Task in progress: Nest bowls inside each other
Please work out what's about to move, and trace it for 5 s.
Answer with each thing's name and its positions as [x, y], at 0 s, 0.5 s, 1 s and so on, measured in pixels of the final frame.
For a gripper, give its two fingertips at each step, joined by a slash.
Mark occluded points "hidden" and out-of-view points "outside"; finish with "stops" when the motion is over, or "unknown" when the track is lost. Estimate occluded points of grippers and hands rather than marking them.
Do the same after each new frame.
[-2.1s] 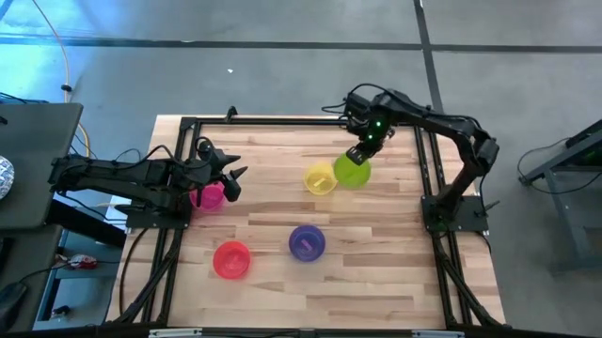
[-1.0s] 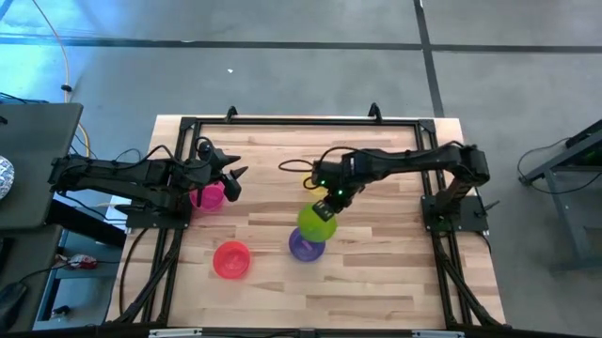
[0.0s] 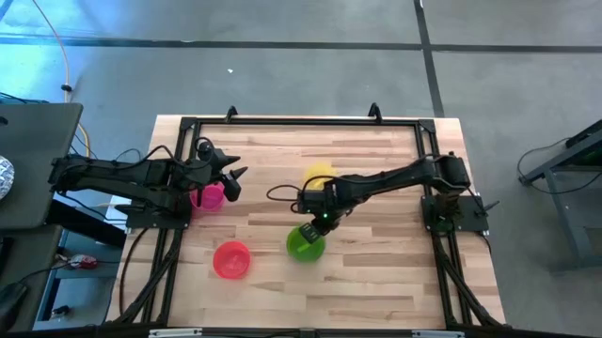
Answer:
green bowl: [306, 244] [307, 245] [311, 241] [314, 235] stops
robot's right gripper: [319, 234]/[319, 234] [320, 232]/[320, 232] [324, 230]/[324, 230] [327, 223]/[327, 223] [326, 223]/[327, 222] [326, 210]/[330, 207] [333, 176]/[338, 173] [331, 172]/[336, 170] [331, 177]/[335, 174] [334, 174]/[334, 174] [332, 168]/[332, 168]

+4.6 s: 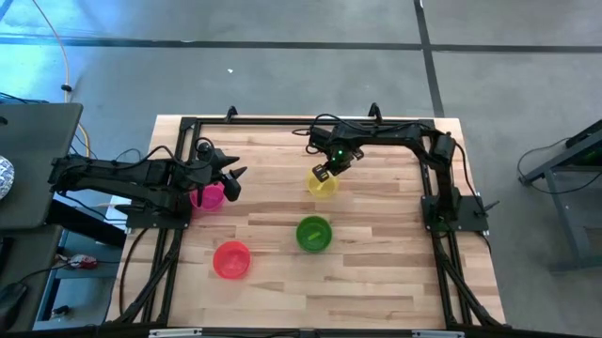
yellow bowl: [323, 182] [320, 181] [317, 185] [315, 209] [315, 224] [313, 232] [310, 230] [312, 230] [318, 238] [313, 233] [312, 225]
robot's right gripper: [334, 174]/[334, 174] [332, 166]/[332, 166] [328, 174]/[328, 174] [325, 196]/[325, 196] [324, 207]/[324, 207] [324, 216]/[324, 216] [320, 215]/[320, 215] [322, 216]/[322, 216] [327, 224]/[327, 224] [323, 218]/[323, 218] [323, 209]/[323, 209]

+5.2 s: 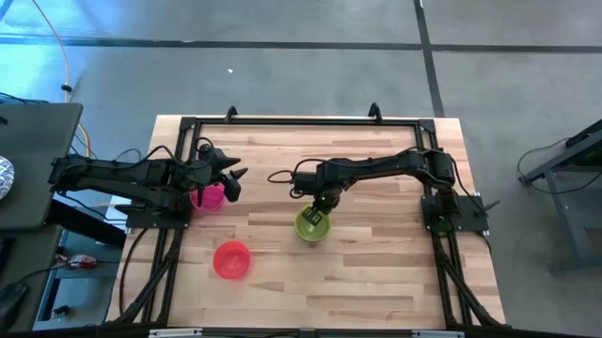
robot's left gripper: [242, 160]/[248, 169] [241, 160]/[248, 168] [241, 160]/[248, 168] [241, 159]/[248, 167] [240, 160]/[247, 168] [230, 162]/[236, 171] [219, 164]/[225, 172] [210, 166]/[211, 176] [214, 168]/[212, 178] [222, 170]/[220, 180] [214, 172]/[213, 181]
robot's right gripper: [323, 211]/[323, 211] [324, 212]/[324, 212] [325, 215]/[325, 215] [319, 207]/[320, 206] [321, 207]/[327, 201] [310, 182]/[315, 174] [317, 173]/[320, 164] [320, 178]/[322, 168] [323, 189]/[322, 179] [332, 193]/[331, 182] [344, 184]/[343, 173]

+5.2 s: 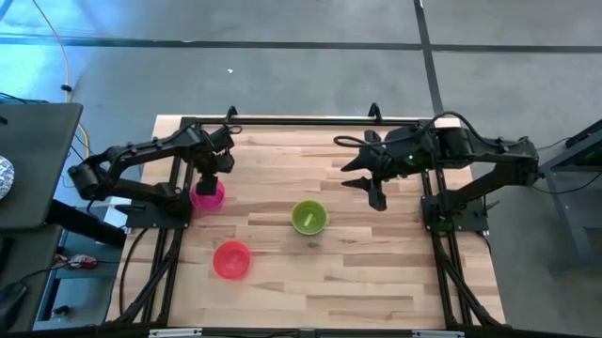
pink bowl: [207, 195] [210, 196] [217, 193] [235, 188] [256, 191] [279, 198] [303, 206] [307, 208] [309, 211] [309, 216] [306, 217]
robot's left gripper: [216, 173]/[215, 182] [215, 179]/[215, 183] [217, 178]/[217, 178] [231, 171]/[231, 171] [249, 179]/[249, 179] [284, 178]/[284, 178] [300, 189]/[300, 189] [303, 192]/[303, 192] [305, 195]/[305, 195] [304, 200]/[304, 201] [301, 199]/[301, 199]
robot's right gripper: [343, 183]/[342, 171] [341, 182]/[341, 170] [341, 181]/[340, 169] [340, 179]/[340, 167] [349, 178]/[349, 167] [376, 166]/[378, 155] [393, 162]/[394, 150] stops

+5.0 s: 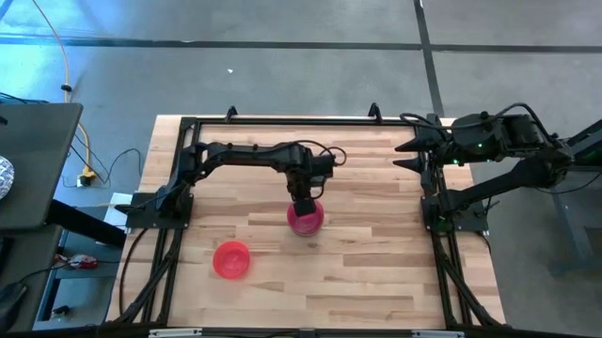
robot's left gripper: [301, 199]/[301, 199] [301, 197]/[302, 200] [299, 190]/[301, 201] [286, 191]/[284, 203] [275, 209]/[269, 220] [256, 226]/[251, 237] [246, 221]/[244, 232] [244, 229]/[241, 240] [245, 230]/[243, 241] [243, 220]/[242, 232] [233, 226]/[231, 237]
robot's right gripper: [394, 162]/[395, 151] [394, 162]/[395, 151] [394, 162]/[395, 151] [395, 163]/[396, 152] [395, 164]/[396, 153] [396, 165]/[397, 153] [390, 164]/[391, 153] [382, 162]/[383, 151] [375, 166]/[375, 153] [390, 173]/[388, 162] [390, 179]/[388, 170]

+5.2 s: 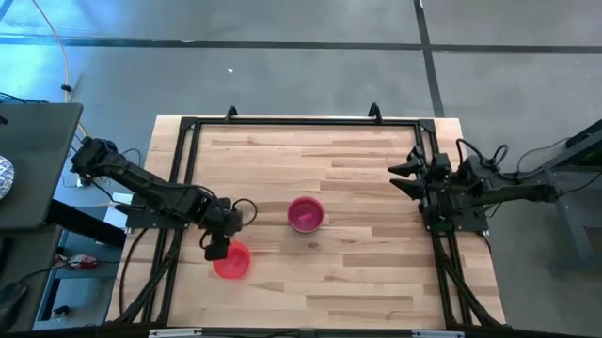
red bowl: [231, 260] [231, 262] [230, 263] [234, 260] [244, 249] [253, 233] [268, 220] [291, 212] [306, 207] [308, 209] [308, 212]
robot's left gripper: [232, 234]/[231, 245] [231, 236]/[231, 245] [234, 243]/[233, 250] [232, 248]/[232, 248] [245, 236]/[245, 236] [257, 214]/[257, 214] [262, 201]/[262, 201] [292, 195]/[292, 195] [304, 191]/[304, 191] [306, 192]/[306, 192] [306, 197]/[306, 197]
robot's right gripper: [389, 180]/[387, 170] [389, 178]/[387, 168] [389, 178]/[387, 168] [389, 178]/[387, 168] [384, 186]/[383, 176] [379, 189]/[378, 180] [382, 191]/[381, 181] [381, 193]/[380, 183] [381, 196]/[379, 186] stops

